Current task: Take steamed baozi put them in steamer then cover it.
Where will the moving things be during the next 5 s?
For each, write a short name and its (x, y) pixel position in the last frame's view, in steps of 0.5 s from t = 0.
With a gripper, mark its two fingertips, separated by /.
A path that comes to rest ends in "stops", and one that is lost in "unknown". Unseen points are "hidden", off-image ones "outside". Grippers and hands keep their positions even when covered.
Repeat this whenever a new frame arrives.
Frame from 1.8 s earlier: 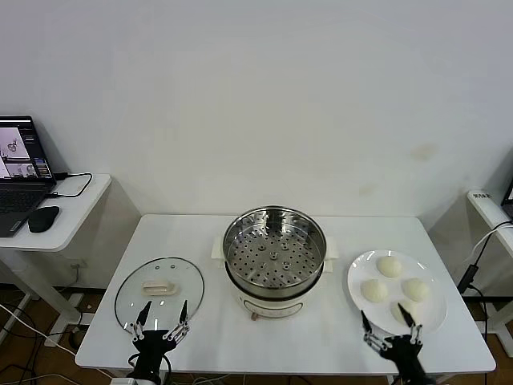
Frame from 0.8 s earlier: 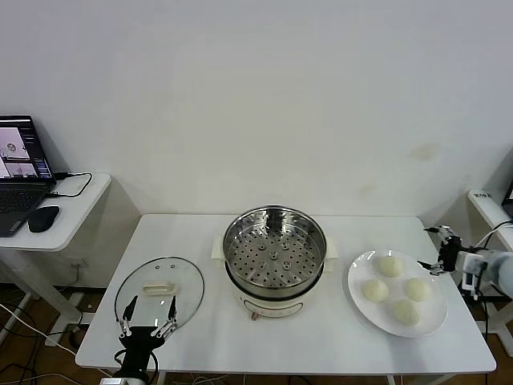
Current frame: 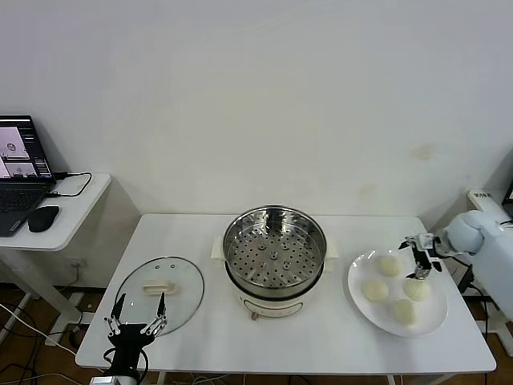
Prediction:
white baozi: (390, 266) (390, 266) (392, 258) (394, 250) (391, 233) (332, 201) (285, 216) (276, 226) stops
robot's left gripper: (124, 296)/(162, 295) (124, 296)/(162, 294) (124, 295)/(162, 294) (124, 294)/(162, 293) (127, 289)/(165, 289) (124, 283)/(162, 282) (121, 281)/(160, 280) (121, 282)/(159, 280) (122, 278)/(161, 277) (125, 275)/(163, 274) (128, 278)/(165, 278)
robot's right gripper: (394, 251)/(400, 277) (389, 256)/(396, 280) (389, 259)/(395, 278) (391, 254)/(396, 270) (380, 209)/(385, 226) (307, 191)/(316, 208) (269, 217)/(284, 229) (268, 225)/(285, 234) (278, 200)/(300, 221) (354, 213)/(366, 243) (400, 266)/(408, 298)

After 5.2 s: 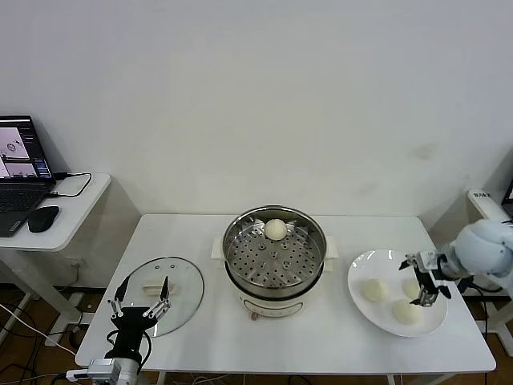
white baozi: (374, 290) (374, 290) (374, 290) (374, 290) (375, 289) (376, 288) (375, 289) (375, 290) (379, 287) (375, 257) (330, 219)
robot's right gripper: (402, 277)/(410, 309) (390, 279)/(396, 309) (382, 279)/(386, 305) (379, 282)/(383, 304) (381, 277)/(384, 297) (380, 279)/(383, 301) (377, 280)/(381, 307) (377, 282)/(381, 303) (382, 279)/(385, 297) (377, 240)/(379, 259) (321, 203)/(322, 224)

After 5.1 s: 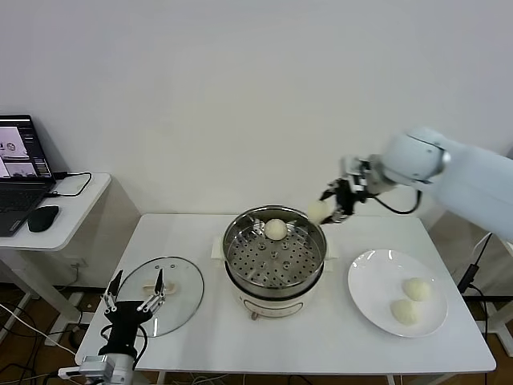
white baozi: (319, 212) (270, 228) (254, 239) (247, 246) stops
white baozi: (406, 312) (406, 312) (406, 312) (406, 312) (406, 312) (406, 312) (405, 311) (405, 310) (405, 310) (397, 271) (348, 218)
robot's right gripper: (308, 205)/(308, 226) (266, 224)/(265, 244) (253, 234)/(251, 257) (279, 211)/(280, 240) (358, 232)/(364, 263) (413, 274)/(422, 307) (408, 295)/(417, 326) (404, 301)/(411, 329) (404, 301)/(407, 318) (396, 252)/(398, 269) (330, 210)/(334, 228)

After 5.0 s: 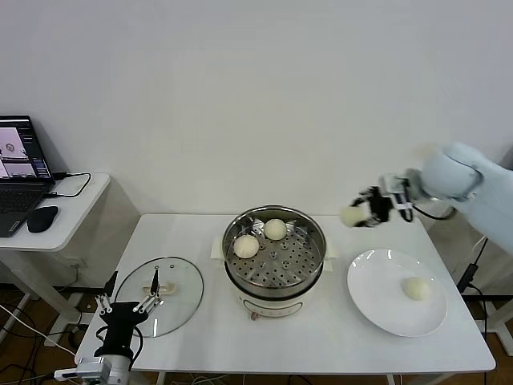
white baozi: (353, 216) (287, 243) (274, 259) (265, 272) stops
white baozi: (416, 289) (416, 289) (416, 289) (416, 289) (416, 289) (416, 289) (416, 289) (416, 288) (417, 285) (418, 272) (420, 259)
robot's right gripper: (336, 209)/(340, 227) (276, 241)/(287, 258) (257, 266)/(274, 279) (263, 239)/(288, 260) (344, 217)/(356, 249) (416, 253)/(422, 285) (428, 271)/(432, 301) (425, 279)/(427, 307) (417, 276)/(418, 300) (418, 278)/(419, 297) (422, 268)/(423, 286)

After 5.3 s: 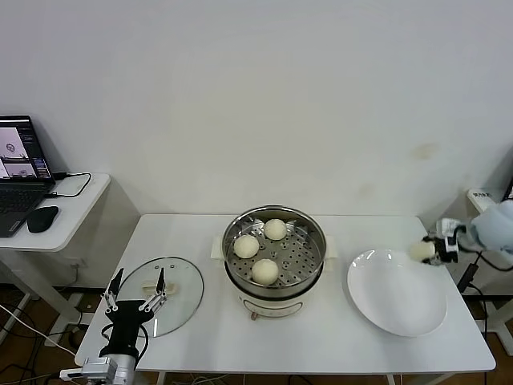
white baozi: (421, 251) (362, 216) (313, 227) (302, 239) (298, 248) (297, 253) stops
robot's left gripper: (122, 271)/(162, 270) (124, 268)/(163, 268) (119, 268)/(159, 267) (118, 267)/(158, 266) (119, 268)/(159, 267) (121, 266)/(160, 265) (125, 267)/(163, 267) (113, 261)/(154, 262) (132, 263)/(155, 280) (148, 284)/(155, 303) (151, 271)/(155, 290)
robot's right gripper: (420, 238)/(419, 257) (359, 202)/(356, 222) (312, 222)/(309, 241) (301, 238)/(300, 257) (302, 234)/(299, 261) (310, 213)/(303, 243) (319, 185)/(299, 210) (377, 175)/(344, 187) (468, 238)/(428, 235) (488, 270)/(445, 264) (491, 282)/(447, 275)

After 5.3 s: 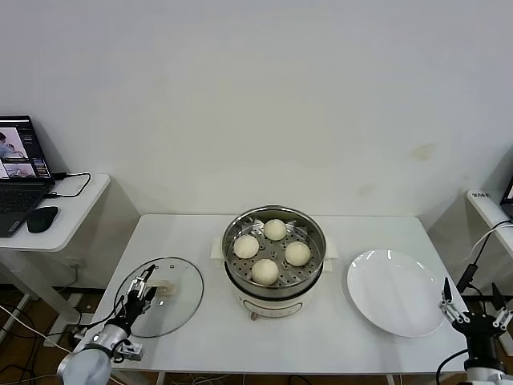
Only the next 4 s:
glass lid with cream handle: (159, 297) (158, 295) (152, 292) (141, 277) (152, 248) (204, 236) (251, 239) (271, 246) (275, 247)
robot's left gripper: (153, 265)/(157, 284) (158, 262)/(162, 277) (154, 269)/(155, 272) (139, 255)/(140, 257) (136, 217)/(138, 218) (200, 204)/(201, 206) (256, 208)/(256, 210) (275, 213)/(275, 215) (278, 216)/(278, 218)
robot's right gripper: (492, 285)/(447, 278) (488, 287)/(444, 280) (486, 285)/(443, 280) (479, 282)/(436, 278) (463, 285)/(422, 282) (449, 286)/(409, 284) (439, 283)/(400, 283) (431, 282)/(392, 283) (426, 282)/(387, 283)

